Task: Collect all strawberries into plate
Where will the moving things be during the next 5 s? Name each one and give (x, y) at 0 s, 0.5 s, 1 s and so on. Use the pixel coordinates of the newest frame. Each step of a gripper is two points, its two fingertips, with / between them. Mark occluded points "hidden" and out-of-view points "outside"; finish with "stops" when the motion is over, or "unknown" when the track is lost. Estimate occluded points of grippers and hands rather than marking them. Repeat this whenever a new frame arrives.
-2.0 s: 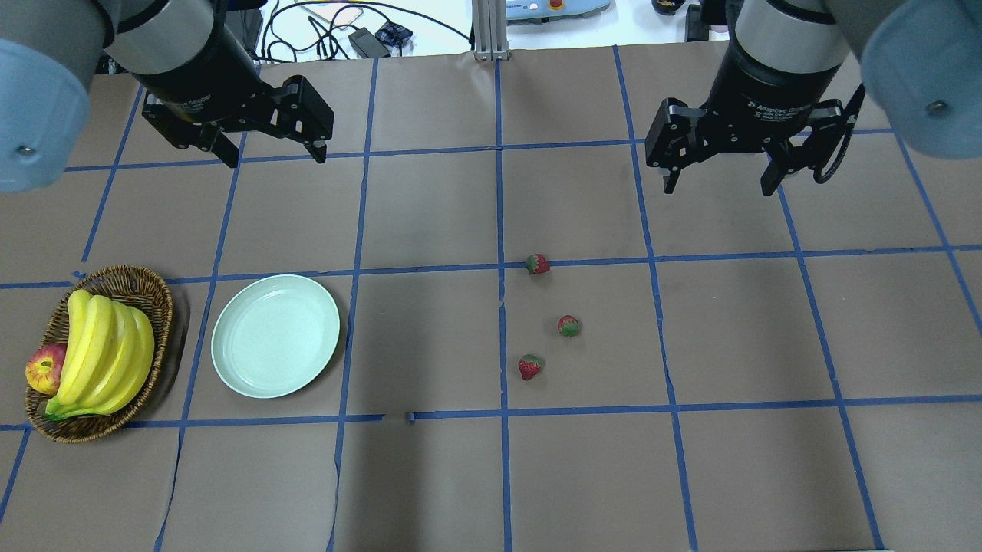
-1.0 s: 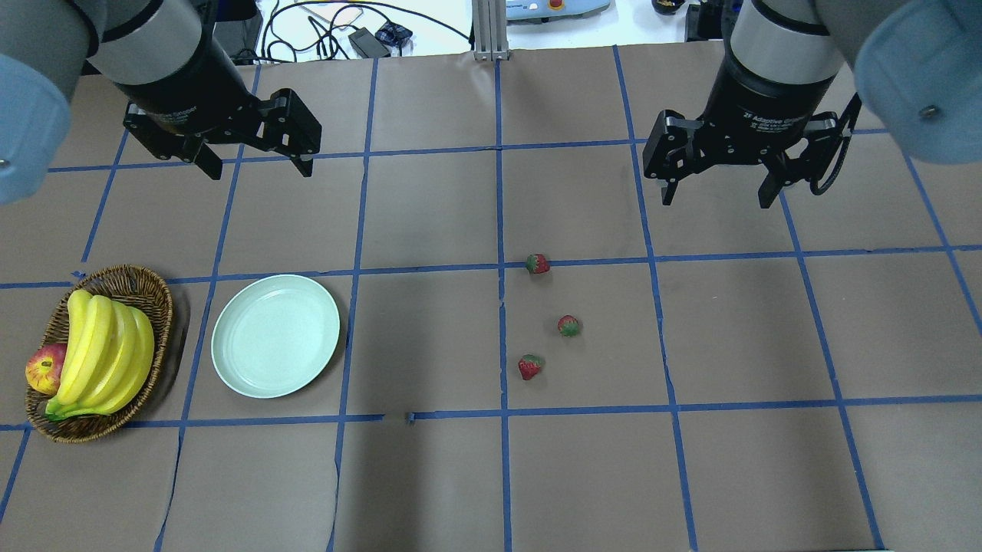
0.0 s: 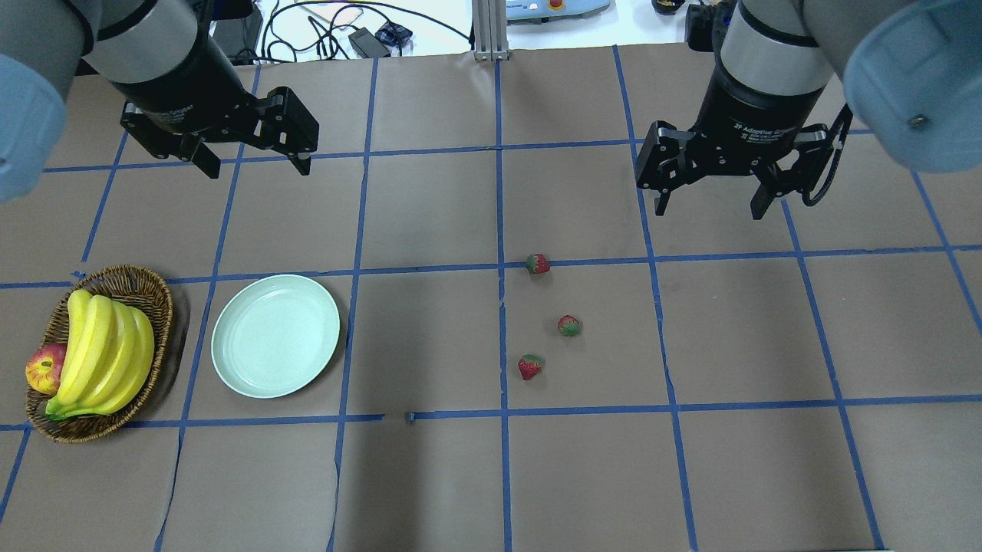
red strawberry: (569, 325) (569, 325) (569, 325) (569, 325) (569, 325) (569, 325) (570, 325) (574, 325) (551, 311) (477, 305) (453, 321)
robot's right gripper: (661, 209)/(750, 213) (615, 218)/(694, 227) (571, 271)/(638, 281) (557, 300)/(615, 317) (550, 310)/(602, 332) (553, 318)/(602, 338) (554, 321)/(601, 340) (563, 330)/(582, 339) (541, 308)/(560, 316) (462, 310)/(481, 318) (436, 329)/(455, 337)

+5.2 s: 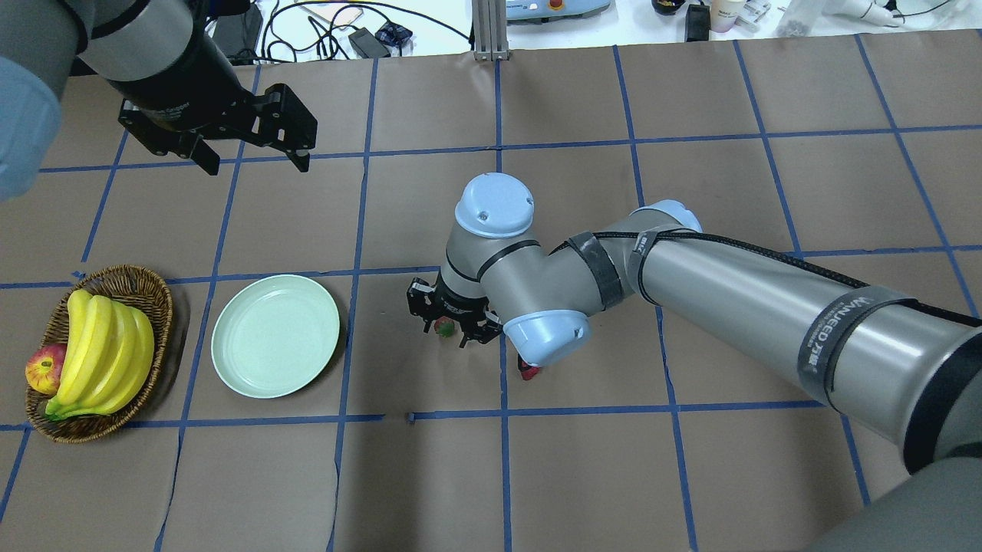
red strawberry: (529, 366) (529, 366) (529, 366) (529, 366) (531, 368) (507, 352) (478, 332) (459, 344) stops
robot's right gripper: (435, 330)/(458, 340) (452, 301)/(503, 324) (503, 342)/(554, 372) (511, 363)/(558, 394) (515, 369)/(553, 394) (520, 364)/(535, 374) (469, 336)/(483, 347) (449, 344)/(465, 357) (449, 318)/(488, 349) (494, 265)/(533, 304) (514, 235)/(539, 279)

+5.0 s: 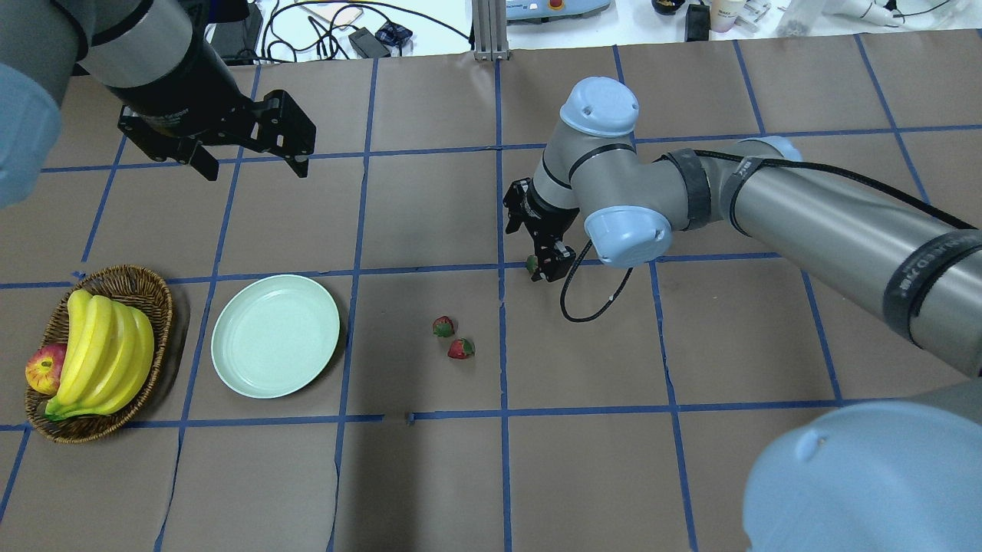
red strawberry: (537, 264) (537, 264) (537, 264) (534, 260) (508, 277) (480, 296) (461, 310) stops
robot's left gripper: (219, 174)/(302, 170) (219, 174)/(302, 169) (219, 174)/(301, 169) (219, 174)/(301, 169) (219, 174)/(301, 169) (219, 174)/(301, 169) (219, 173)/(301, 169) (219, 174)/(302, 170) (231, 190)/(311, 185) (277, 229)/(346, 223) (362, 259)/(420, 253)
robot's right gripper: (514, 233)/(538, 277) (529, 228)/(550, 269) (534, 239)/(551, 273) (536, 253)/(544, 268) (501, 255)/(509, 270) (466, 288)/(474, 303) (464, 297)/(478, 320) (466, 264)/(493, 308) (527, 250)/(577, 287) (614, 254)/(687, 259) (677, 242)/(757, 235)

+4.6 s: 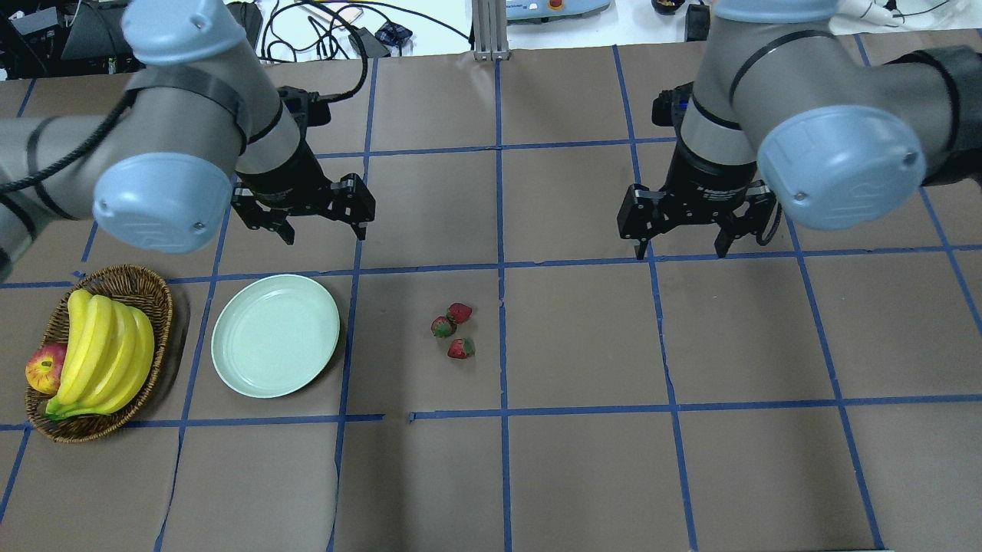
robot's left gripper: (294, 238)/(360, 233) (377, 263)/(434, 258) (421, 291)/(475, 295) (424, 312)/(476, 323) (432, 317)/(470, 325) (443, 309)/(461, 313) (401, 276)/(419, 279) (315, 308)/(334, 309) (289, 327)/(321, 327) (320, 321)/(376, 311) (402, 327)/(452, 300)
robot's right gripper: (638, 253)/(712, 252) (681, 234)/(762, 227) (682, 226)/(765, 220) (677, 230)/(759, 223) (679, 216)/(761, 210) (678, 217)/(761, 211) (677, 219)/(761, 212) (682, 222)/(765, 213) stops

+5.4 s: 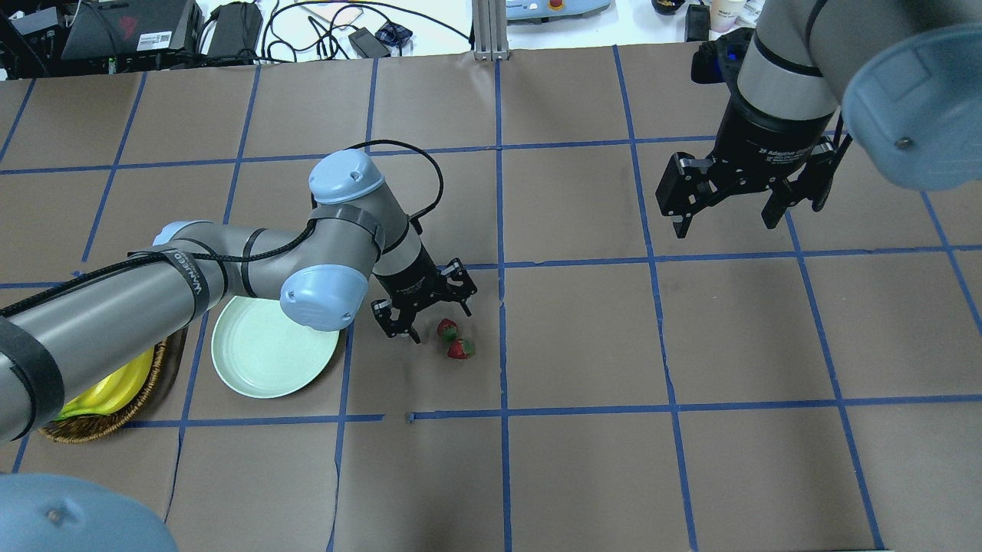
red strawberry: (448, 330) (447, 328) (415, 313) (325, 300) (275, 333) stops
robot's left gripper: (421, 339)/(467, 313) (437, 336)/(460, 324) (422, 317)/(440, 309) (313, 298)/(333, 297) (263, 336)/(287, 337) (284, 332)/(339, 323) (387, 331)/(439, 305) (428, 346)/(479, 321) (424, 356)/(471, 337) (437, 356)/(482, 338) (441, 351)/(473, 340)
robot's right gripper: (682, 231)/(764, 223) (686, 237)/(768, 227) (695, 240)/(777, 229) (686, 205)/(769, 195) (665, 196)/(745, 191) stops

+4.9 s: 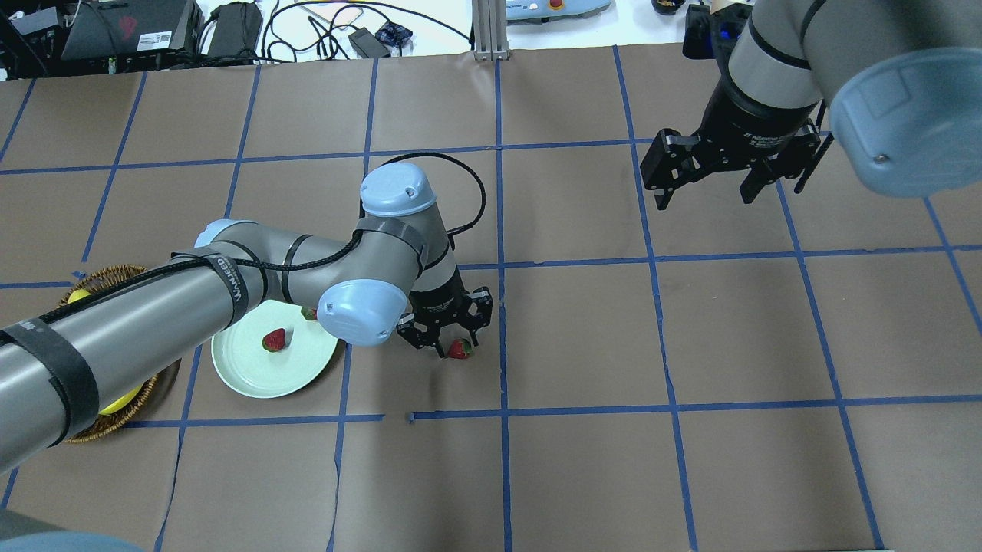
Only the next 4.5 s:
red strawberry: (460, 348) (445, 338) (352, 309) (288, 325) (321, 335) (321, 343) stops
robot's left gripper: (439, 353)/(478, 339) (438, 342)/(458, 336) (340, 308)/(361, 308) (275, 323)/(298, 326) (261, 293)/(319, 298) (274, 212)/(348, 218) (266, 167)/(346, 175) (250, 156)/(327, 158) (244, 168)/(322, 169) (243, 171)/(321, 173)

